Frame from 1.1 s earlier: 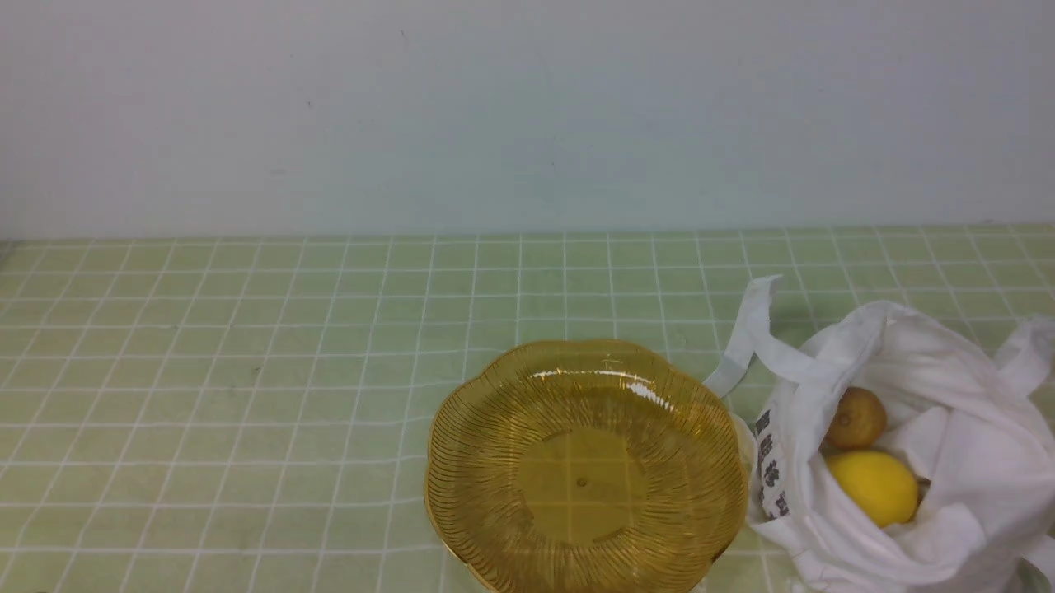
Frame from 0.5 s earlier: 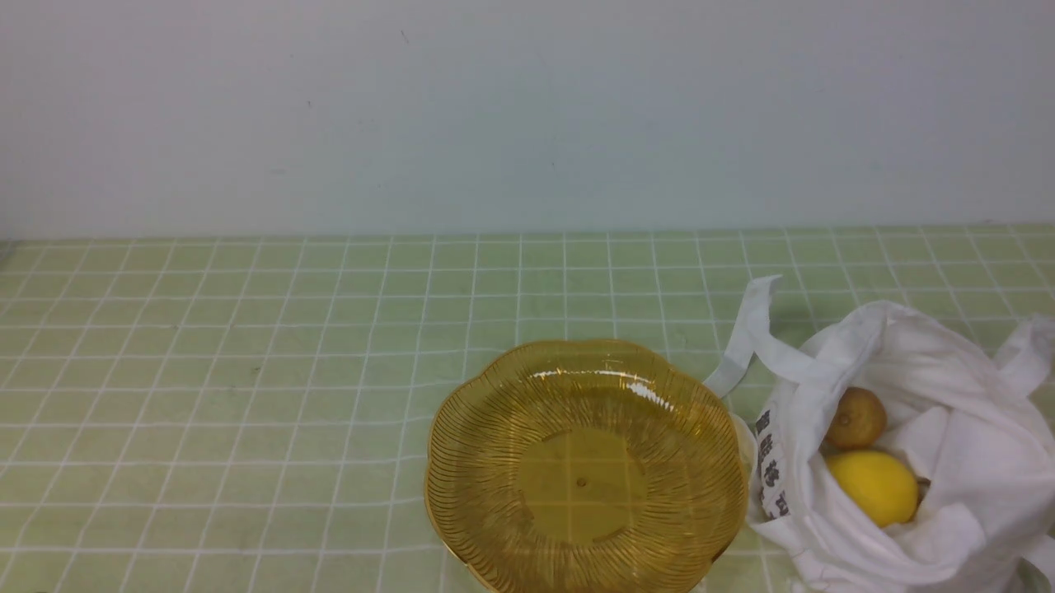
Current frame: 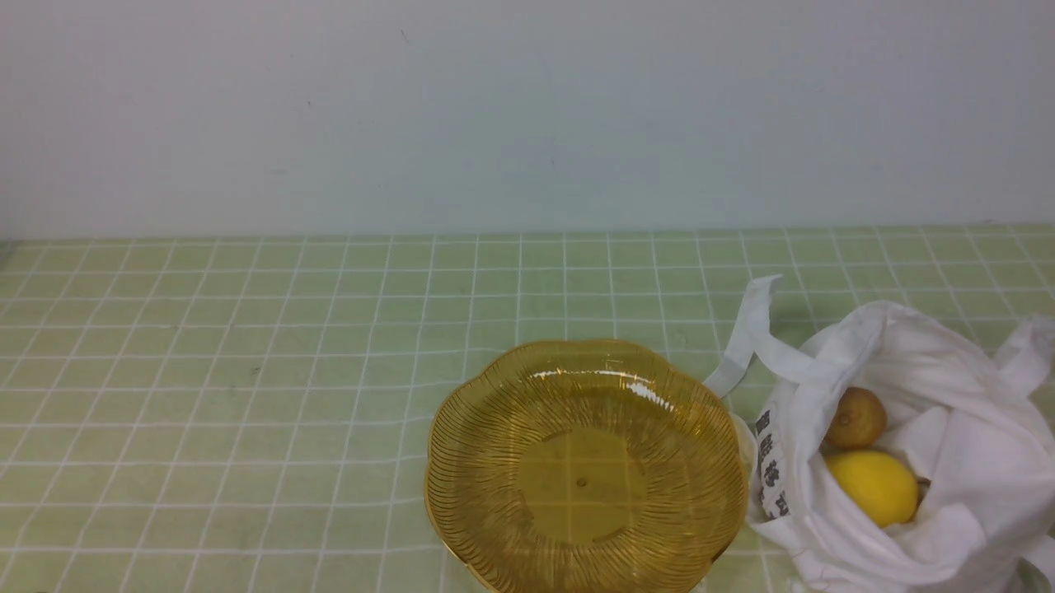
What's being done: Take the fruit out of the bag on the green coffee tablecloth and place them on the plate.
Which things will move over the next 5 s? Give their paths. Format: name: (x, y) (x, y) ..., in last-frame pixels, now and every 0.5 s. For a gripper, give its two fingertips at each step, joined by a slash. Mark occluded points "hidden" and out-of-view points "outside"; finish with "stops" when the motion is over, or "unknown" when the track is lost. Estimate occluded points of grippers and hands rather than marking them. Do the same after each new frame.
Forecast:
brown kiwi: (854, 418) (854, 418) (854, 418) (854, 418) (854, 418) (854, 418) (850, 419) (843, 420) (853, 425) (837, 413) (740, 399)
robot's right gripper: outside outside outside outside outside (936, 414)/(957, 414) (858, 415)/(933, 405) (821, 431)/(890, 406) (829, 443)/(883, 420) (897, 434)/(963, 411) (642, 406)/(698, 376)

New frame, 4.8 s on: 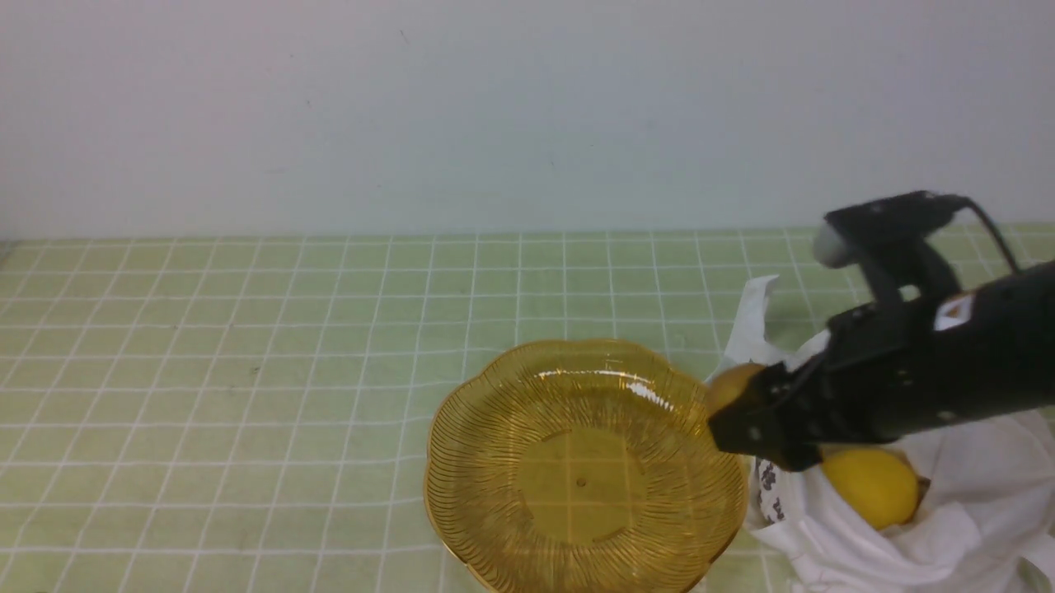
brown kiwi: (740, 399) hidden hidden (626, 412) stops
robot's right gripper: (746, 431)/(803, 405) (607, 423)/(677, 385) (639, 395)/(687, 361) (1007, 384)/(1008, 383) (1046, 414)/(1047, 413) (1038, 430)/(1038, 430) outside outside outside stops

